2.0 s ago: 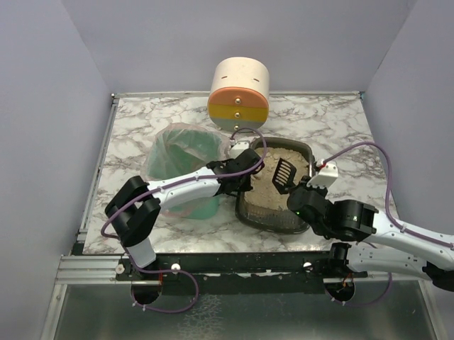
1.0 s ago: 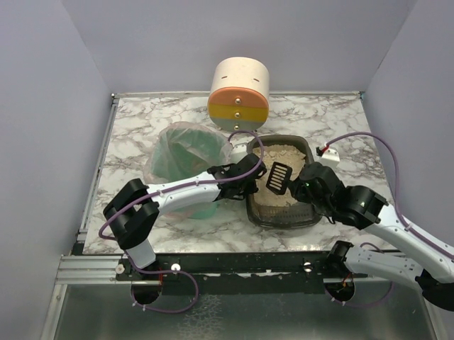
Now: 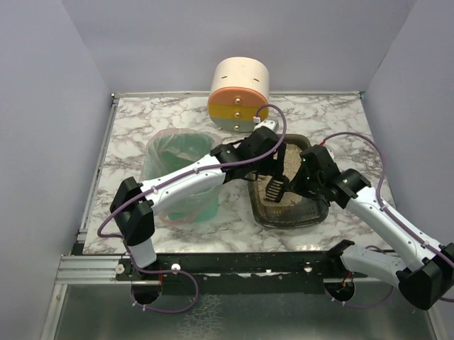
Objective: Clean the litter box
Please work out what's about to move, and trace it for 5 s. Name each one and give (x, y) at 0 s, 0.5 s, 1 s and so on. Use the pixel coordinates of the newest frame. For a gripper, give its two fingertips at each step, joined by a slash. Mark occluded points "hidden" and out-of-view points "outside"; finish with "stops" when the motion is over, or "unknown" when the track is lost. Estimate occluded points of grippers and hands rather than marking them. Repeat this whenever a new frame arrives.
black slotted litter scoop: (284, 188) (280, 190) (279, 183) (277, 176) (275, 172) (276, 167) (282, 163) (288, 157) (292, 158) (288, 161) (293, 157)
dark litter box with sand: (287, 181) (282, 180) (282, 180) (281, 180) (277, 176) stops
robot's left gripper: (260, 165)/(282, 169) (233, 149)/(259, 157) (187, 154)/(217, 160) (154, 159)/(186, 159) (137, 171)/(170, 167) (134, 174)/(166, 169) (135, 173)/(167, 168) (135, 171)/(168, 165) stops
robot's right gripper: (288, 188)/(291, 190) (285, 191)/(287, 194) (284, 185)/(286, 188) (282, 179)/(283, 181) (279, 174)/(280, 176) (281, 173)/(282, 176) (287, 173)/(288, 175) (295, 170)/(296, 172) (302, 171)/(302, 173) (299, 176)/(299, 177) (301, 173)/(301, 174)

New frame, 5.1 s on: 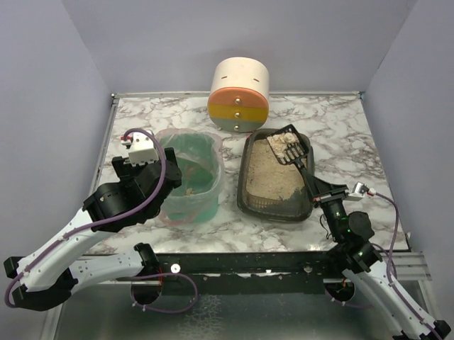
dark litter box with sand: (276, 174) (276, 174) (276, 174) (276, 174) (276, 174) (276, 174) (277, 174) (281, 174) (284, 174) stops
green bin with plastic liner: (186, 176) (186, 176) (186, 176) (186, 176) (194, 172) (210, 165) (215, 162) (218, 162) stops
robot's left gripper: (137, 168)/(170, 163) (137, 168)/(170, 163) (137, 170)/(169, 166) (137, 171)/(162, 169) (158, 165)/(159, 165) (174, 154)/(174, 154) (181, 150)/(182, 150) (187, 152)/(187, 152) (188, 154)/(191, 154) (177, 158)/(198, 157) (167, 152)/(196, 152)
robot's right gripper: (305, 172)/(304, 174) (304, 174)/(303, 176) (306, 172)/(306, 174) (304, 174)/(303, 176) (305, 176)/(305, 178) (304, 176)/(303, 178) (307, 174)/(307, 175) (308, 175)/(308, 177) (312, 174)/(312, 176) (313, 174)/(313, 176) (313, 166)/(312, 168)

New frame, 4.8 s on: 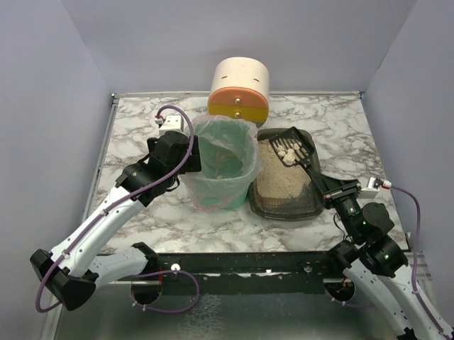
black slotted litter scoop: (300, 157) (285, 140) (253, 139) (251, 134) (242, 135) (231, 136) (240, 129) (286, 117) (288, 141) (288, 151) (289, 158)
robot's left gripper: (170, 157)/(196, 157) (162, 147)/(192, 145) (153, 147)/(184, 145) (151, 149)/(182, 147) (151, 149)/(182, 147) (149, 150)/(180, 147) (148, 151)/(180, 149) (151, 153)/(181, 151) (145, 154)/(175, 150) (139, 159)/(168, 152) (138, 158)/(167, 151)
robot's right gripper: (312, 172)/(312, 173) (300, 152)/(300, 154) (272, 144)/(274, 145) (272, 133)/(275, 131) (259, 141)/(262, 138) (247, 148)/(250, 144) (253, 141)/(257, 138) (297, 133)/(302, 132) (296, 155)/(300, 154) (291, 158)/(295, 158) (295, 160)/(298, 162)

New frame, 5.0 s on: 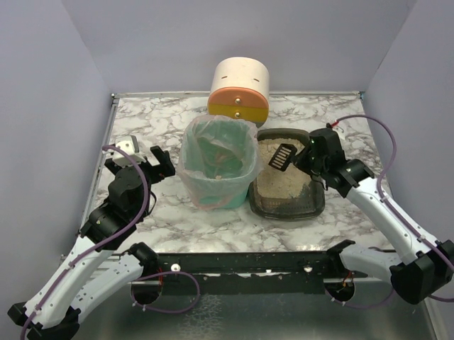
black slotted litter scoop: (289, 158) (293, 176) (290, 170) (287, 165) (286, 161) (284, 158) (284, 151) (287, 152) (290, 156) (293, 155) (290, 159)
robot's right gripper: (295, 160)/(298, 161) (301, 177)/(302, 180) (299, 175)/(300, 178) (294, 167)/(294, 171) (293, 163)/(293, 166) (291, 162)/(291, 165) (292, 160)/(291, 162) (295, 161)/(295, 163) (298, 168)/(298, 170) (302, 170)/(302, 172) (301, 174)/(301, 176)

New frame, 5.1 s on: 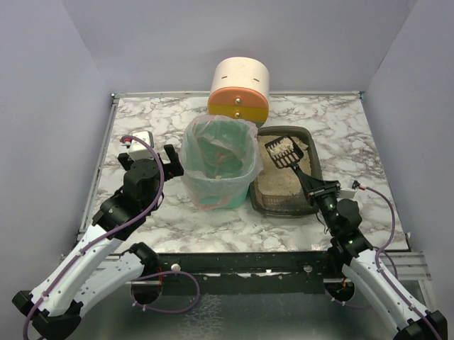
black slotted litter scoop: (290, 159) (291, 159) (290, 158) (290, 156) (292, 142) (276, 128) (258, 126) (243, 133) (237, 132) (249, 123) (287, 115)
robot's right gripper: (301, 174)/(301, 175) (302, 172)/(302, 174) (300, 171)/(300, 173) (301, 170)/(301, 172) (306, 157)/(306, 159) (290, 142)/(291, 143) (279, 132)/(281, 133) (259, 137)/(262, 136) (243, 145)/(246, 142) (252, 137)/(256, 134) (297, 128)/(301, 128)

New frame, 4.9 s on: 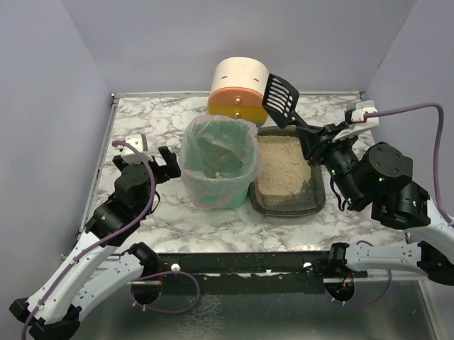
black slotted litter scoop: (287, 110) (284, 135) (283, 152) (291, 164) (295, 170) (298, 174) (300, 172) (299, 166) (297, 160) (297, 152) (294, 150)
robot's right gripper: (297, 127)/(301, 126) (291, 147)/(295, 146) (286, 158)/(290, 158) (301, 161)/(304, 164) (300, 171)/(301, 174) (304, 179)/(304, 182) (309, 178)/(308, 181) (307, 171)/(307, 174) (307, 163)/(307, 166) (303, 154)/(303, 157) (300, 157)/(302, 159)

